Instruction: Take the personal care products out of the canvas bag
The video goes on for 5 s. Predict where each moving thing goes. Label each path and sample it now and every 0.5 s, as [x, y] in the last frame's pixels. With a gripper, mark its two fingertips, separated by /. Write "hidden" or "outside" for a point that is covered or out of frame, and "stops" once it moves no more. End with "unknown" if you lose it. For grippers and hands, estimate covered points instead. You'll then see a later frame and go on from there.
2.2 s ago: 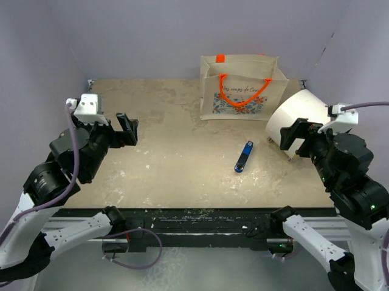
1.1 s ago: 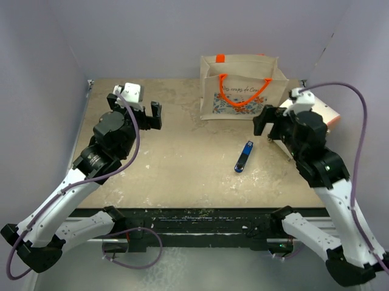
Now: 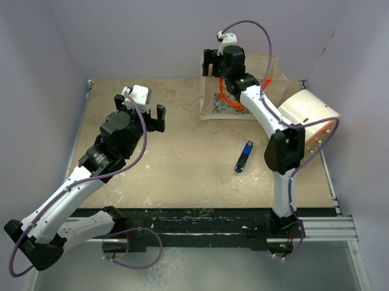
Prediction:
canvas bag with orange handles: [242, 89] [241, 89] [236, 91] [231, 93] [203, 113] [181, 133] [179, 137] stops
cream round bottle: hidden hidden hidden hidden hidden [186, 136] [185, 142] stops
white bottle with dark cap: hidden hidden hidden [253, 89] [221, 100] [194, 111] [190, 114] stops
robot's left gripper: [138, 102]/[164, 108] [139, 102]/[165, 109] [138, 103]/[164, 109] [122, 101]/[150, 104] [99, 106]/[127, 101] [86, 113]/[113, 103] [111, 113]/[137, 109] [135, 147]/[157, 146] [145, 165]/[164, 162] [146, 179]/[164, 173] [149, 182]/[165, 175]
robot's right gripper: [203, 65]/[221, 63] [202, 69]/[213, 68] [195, 75]/[195, 75] [182, 90]/[182, 90] [157, 128]/[157, 128] [156, 166]/[156, 166] [162, 178]/[162, 178] [155, 179]/[168, 168] [165, 168]/[178, 159] [171, 180]/[177, 177] [171, 182]/[178, 180]

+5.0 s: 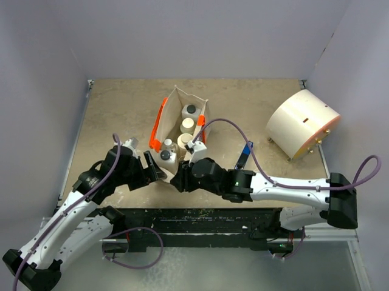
white bottle with dark cap: [167, 161] [167, 161] [167, 161] [167, 161] [167, 160] [168, 159] [183, 141] [211, 119] [252, 117] [249, 112] [247, 106]
robot's right gripper: [172, 181]/[178, 178] [165, 153]/[176, 146] [165, 163]/[176, 149] [164, 166]/[171, 155] [163, 167]/[168, 157] [164, 163]/[171, 154] [175, 136]/[185, 132] [218, 108]/[225, 111] [252, 112]/[264, 112] [242, 105]/[253, 105] [244, 92]/[253, 92]

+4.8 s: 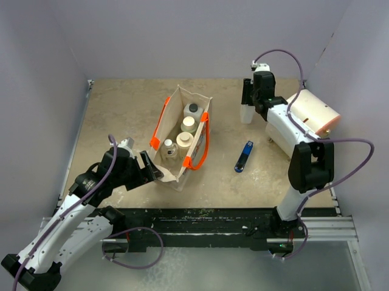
white bottle with dark cap: [247, 109] [245, 101] stops
robot's right gripper: [244, 97]/[254, 97] [242, 91]/[252, 91] [241, 90]/[256, 89] [220, 109]/[236, 107] [187, 142]/[200, 135] [164, 145]/[176, 137] [162, 145]/[172, 137] [163, 147]/[173, 140] [164, 147]/[171, 141] stops

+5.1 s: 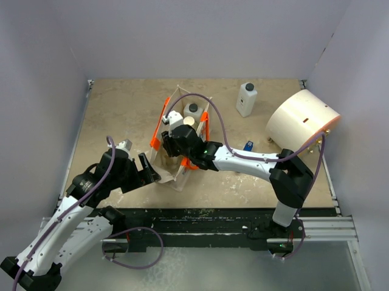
shiny silver bottle: [170, 152] [171, 151] [171, 144] [189, 124] [222, 108] [230, 115] [230, 107] [230, 103] stops
robot's left gripper: [141, 184]/[159, 177] [141, 184]/[159, 176] [141, 184]/[159, 176] [141, 184]/[159, 176] [141, 184]/[159, 176] [141, 183]/[159, 176] [141, 183]/[159, 176] [141, 183]/[159, 175] [141, 183]/[159, 175] [146, 182]/[163, 176] [155, 184]/[170, 179]
robot's right gripper: [165, 144]/[170, 141] [165, 141]/[171, 138] [166, 135]/[172, 133] [182, 106]/[189, 105] [235, 79]/[242, 80] [228, 105]/[234, 105] [226, 88]/[232, 87] [228, 88]/[233, 87] [226, 85]/[241, 83] [226, 116]/[240, 114] [186, 132]/[198, 125]

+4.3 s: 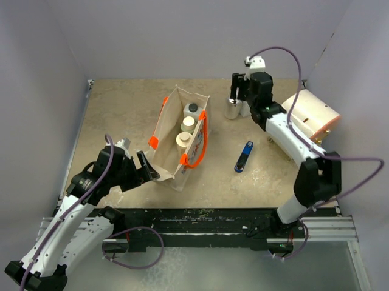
cream round bottle: [185, 145] [185, 145] [185, 145] [183, 146] [183, 146] [184, 146] [183, 146] [180, 147] [170, 144] [181, 128] [210, 111]
green bottle with cream cap: [188, 129] [188, 129] [188, 129] [188, 130] hidden hidden hidden [188, 130] [181, 134] stops
white bottle with dark cap: [193, 115] [193, 115] [193, 115] [193, 115] hidden [193, 116] [193, 116] [192, 116] [184, 118] hidden [184, 118]
robot's left gripper: [141, 183]/[159, 175] [153, 185]/[169, 179] [155, 184]/[170, 179] [155, 184]/[171, 178] [155, 184]/[170, 178] [155, 184]/[170, 178] [155, 184]/[170, 178] [149, 185]/[166, 179] [147, 187]/[164, 181] stops
robot's right gripper: [231, 87]/[248, 86] [209, 126]/[222, 122] [176, 142]/[186, 135] [186, 152]/[198, 147] [175, 139]/[191, 131] [175, 147]/[193, 138] [177, 149]/[191, 141] [170, 151]/[182, 144] [164, 155]/[176, 147] [166, 128]/[180, 122] [213, 110]/[229, 108]

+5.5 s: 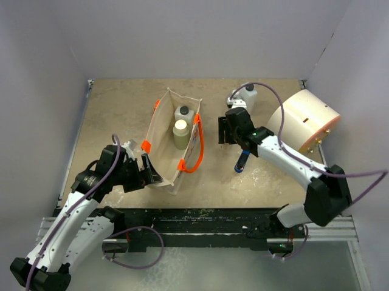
cream round bottle: [227, 135] [212, 109] [214, 110] [215, 110] [216, 109] hidden [216, 109] [216, 109] [216, 109] [216, 109] hidden
green bottle with cream cap: [181, 135] [181, 135] [181, 135] [181, 135] [181, 135] [181, 135] [182, 135] [182, 135] [182, 135] [181, 133] [176, 127]
robot's right gripper: [221, 136]/[235, 134] [207, 108]/[221, 107] [209, 109]/[222, 107] [207, 108]/[224, 106] [217, 121]/[235, 120] [182, 115]/[202, 107] [168, 130]/[185, 121] [170, 134]/[189, 127] [173, 134]/[192, 129] [176, 135]/[190, 132] [175, 118]/[188, 117]

